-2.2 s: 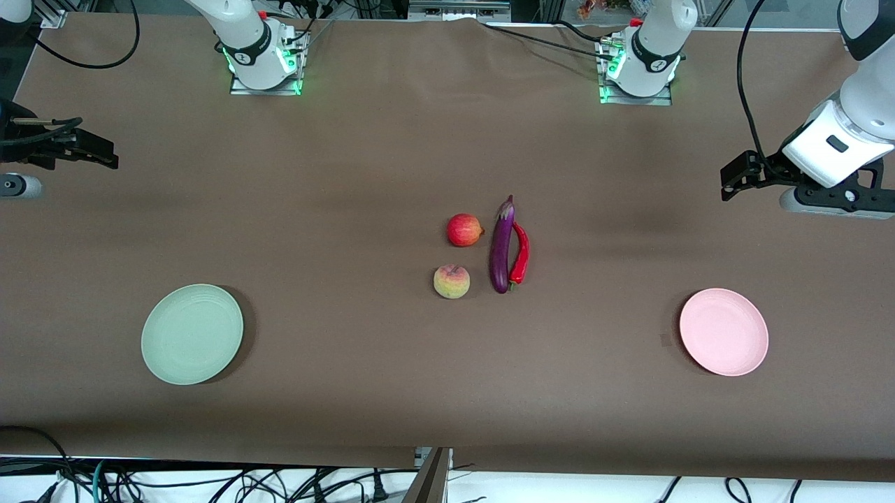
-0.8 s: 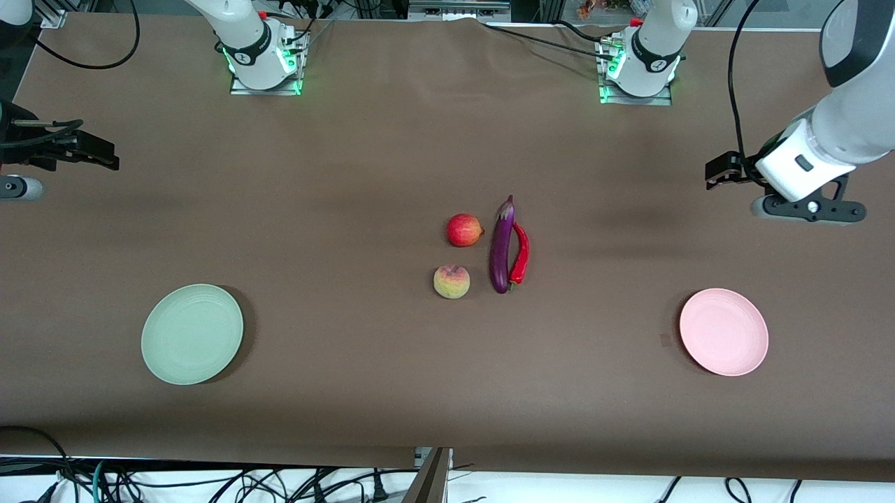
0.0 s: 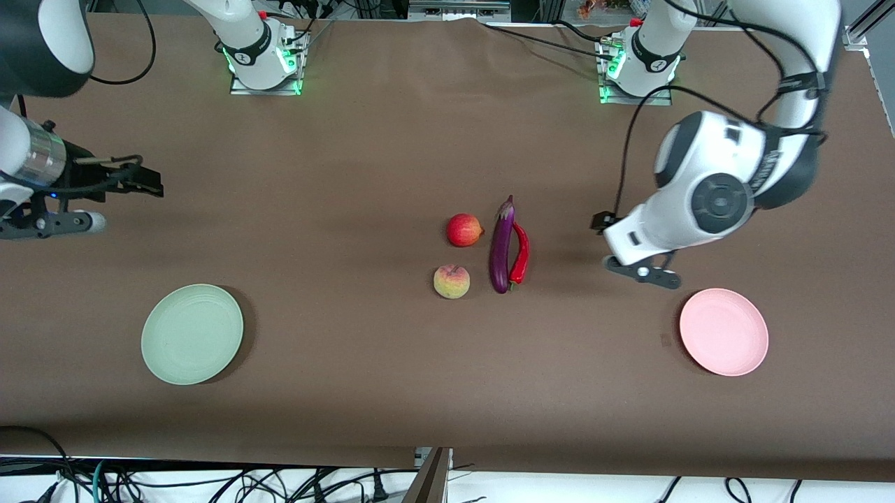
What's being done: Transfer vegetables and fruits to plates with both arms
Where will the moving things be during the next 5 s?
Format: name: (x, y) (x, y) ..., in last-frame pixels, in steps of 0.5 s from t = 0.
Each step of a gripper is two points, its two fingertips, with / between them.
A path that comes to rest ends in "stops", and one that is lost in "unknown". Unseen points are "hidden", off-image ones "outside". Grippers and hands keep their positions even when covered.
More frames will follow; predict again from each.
red chili pepper: (522, 254) (522, 254) (522, 254) (522, 254) (522, 255) (529, 258) (621, 279) (730, 305) (754, 325) (747, 332) (746, 333)
yellow-pink peach: (452, 282) (452, 282) (452, 282) (452, 282) (452, 282) (452, 282) (452, 282) (452, 282) (452, 282) (452, 282) (381, 289)
robot's left gripper: (599, 231)/(642, 244) (542, 245)/(579, 262) (507, 245)/(540, 261) (510, 250)/(540, 264) (519, 257)/(543, 267) (527, 263)/(536, 267) (603, 277)/(614, 279) (733, 311)/(745, 313) (751, 332)/(762, 333) (742, 337)/(758, 339) (735, 333)/(778, 339)
robot's right gripper: (106, 197)/(159, 193) (166, 231)/(215, 227) (228, 257)/(271, 260) (305, 266)/(345, 274) (362, 273)/(400, 283) (399, 280)/(435, 289) (423, 276)/(458, 283) (430, 278)/(465, 284) (430, 282)/(465, 288) (435, 285)/(464, 290) (414, 292)/(445, 296)

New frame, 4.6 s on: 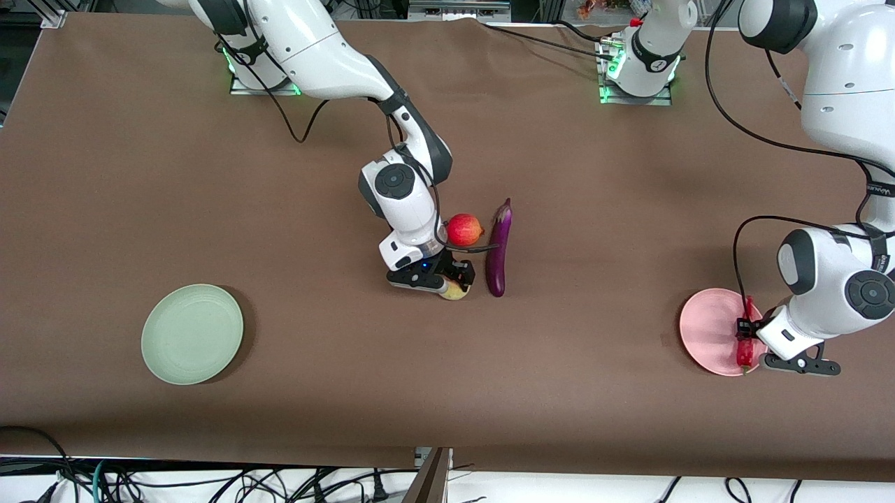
purple eggplant: (498, 249) (498, 249) (498, 249) (498, 249) (498, 249) (497, 249) (492, 250) (497, 257) (569, 293) (658, 326) (704, 338)
yellow-pink peach: (452, 282) (363, 290) (275, 298) (189, 306) (187, 315) (186, 320) hidden hidden (187, 310) stops
robot's left gripper: (740, 337)/(762, 340) (731, 328)/(774, 335) (648, 288)/(690, 303) (533, 243)/(569, 262) (501, 226)/(531, 247) (493, 211)/(520, 234) (497, 215)/(516, 234) (504, 229)/(514, 238) (568, 265)/(581, 271) (655, 287)/(671, 290) (719, 306)/(735, 308)
robot's right gripper: (435, 285)/(464, 290) (396, 294)/(428, 297) (253, 306)/(288, 300) (171, 316)/(203, 305) (164, 328)/(195, 317) (166, 331)/(200, 319) (180, 330)/(217, 316) (236, 315)/(274, 308) (298, 295)/(337, 294) (397, 268)/(435, 273) (434, 252)/(470, 257)

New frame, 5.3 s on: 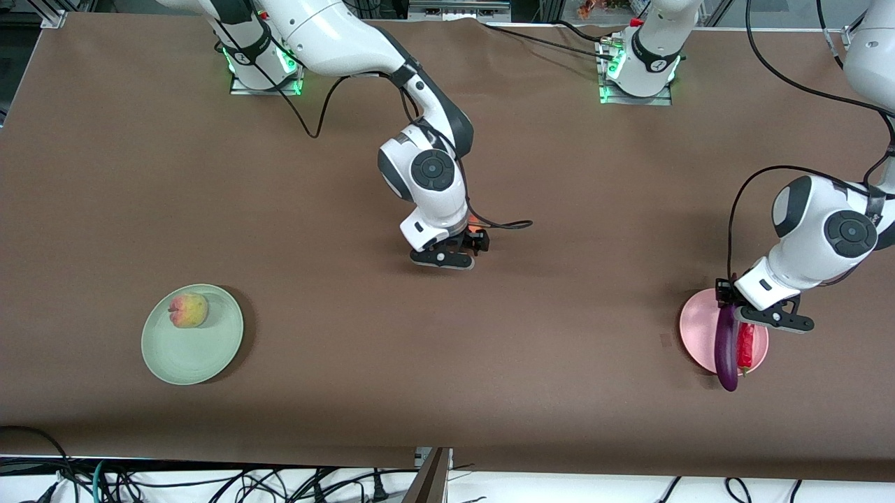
red pomegranate: (464, 231) (464, 231) (464, 231) (464, 231) (465, 229) (465, 227) (445, 238) (360, 265) (261, 294) (239, 303) (217, 311)
robot's left gripper: (721, 304)/(736, 307) (714, 301)/(732, 305) (714, 304)/(754, 312) (737, 295)/(782, 303) (767, 251)/(823, 261) (747, 203)/(809, 214) (737, 212)/(793, 216) (745, 185)/(802, 185) stops
robot's right gripper: (437, 249)/(474, 253) (445, 244)/(482, 248) (448, 240)/(485, 241) (444, 238)/(481, 238) (446, 230)/(483, 230) (448, 230)/(479, 230) (435, 237)/(466, 238) (337, 265)/(372, 265) (216, 299)/(252, 294) (182, 311)/(216, 303) (178, 323)/(217, 315)

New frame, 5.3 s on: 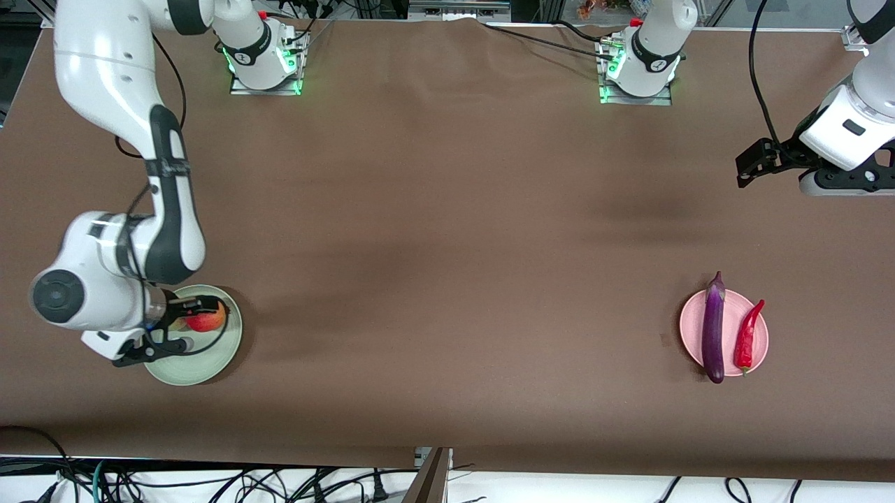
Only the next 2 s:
robot's right gripper: (169, 318)/(210, 309) (113, 277)/(162, 267) (67, 211)/(121, 204) (53, 170)/(111, 161) (76, 167)/(133, 163)

